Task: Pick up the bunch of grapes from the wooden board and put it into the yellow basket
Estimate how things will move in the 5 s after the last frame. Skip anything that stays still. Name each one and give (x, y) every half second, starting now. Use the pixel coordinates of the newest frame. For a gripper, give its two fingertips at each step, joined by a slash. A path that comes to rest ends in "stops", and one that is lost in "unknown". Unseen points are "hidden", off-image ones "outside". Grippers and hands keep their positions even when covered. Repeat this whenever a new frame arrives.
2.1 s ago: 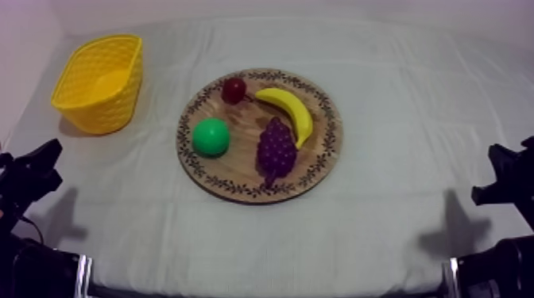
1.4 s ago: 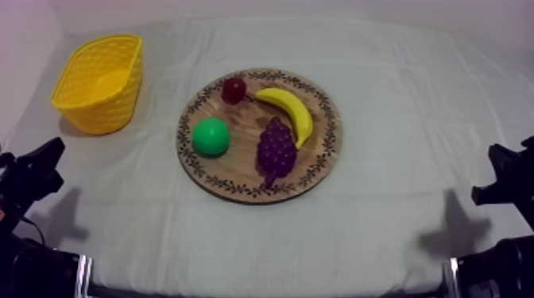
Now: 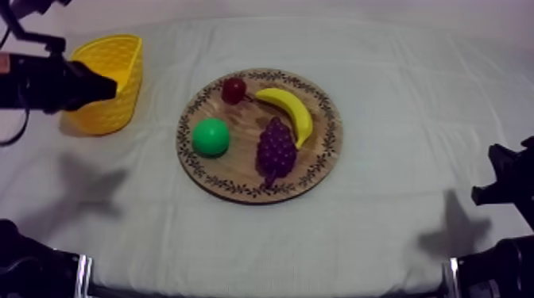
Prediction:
purple bunch of grapes: (276, 151) (276, 151) (276, 151) (276, 151) (276, 151) (276, 151) (276, 151) (277, 151) (277, 151) (278, 135) (273, 117)
robot's left gripper: (108, 98)/(108, 98) (155, 82)/(155, 82) (233, 102)/(233, 102) (262, 124)/(262, 125) (267, 127)/(299, 137) (248, 129)/(305, 148) (248, 136)/(305, 154) (248, 143)/(300, 160) (252, 141)/(293, 153) (254, 143)/(292, 155) (251, 102)/(293, 112)

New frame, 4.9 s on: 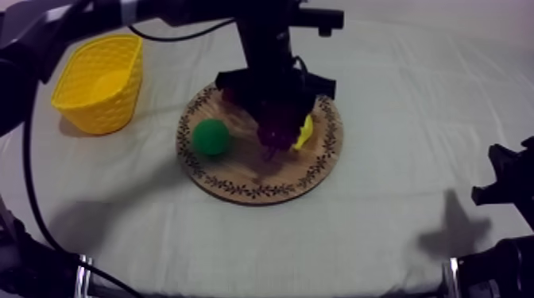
purple bunch of grapes: (279, 122) (248, 97) (216, 71) (174, 43) (123, 45) (73, 47) (79, 51) (96, 70) (103, 83) (113, 90) (113, 92)
robot's left gripper: (253, 113)/(294, 125) (236, 79)/(280, 87) (216, 70)/(258, 77) (155, 46)/(192, 46) (87, 45)/(121, 40) (54, 52)/(86, 44) (62, 54)/(93, 47) (80, 72)/(111, 67) (86, 83)/(118, 78) (76, 81)/(120, 74) (70, 66)/(102, 60)

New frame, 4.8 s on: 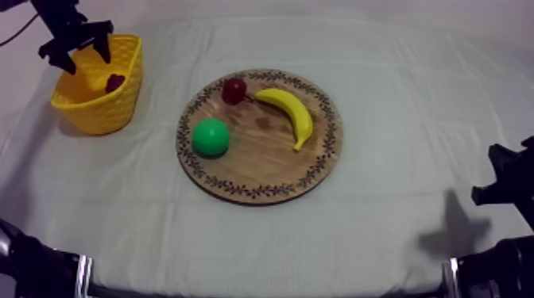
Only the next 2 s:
robot's left gripper: (72, 72)/(111, 65) (61, 69)/(80, 65) (53, 75)/(54, 75) (50, 105)/(50, 105) (68, 159)/(68, 159)

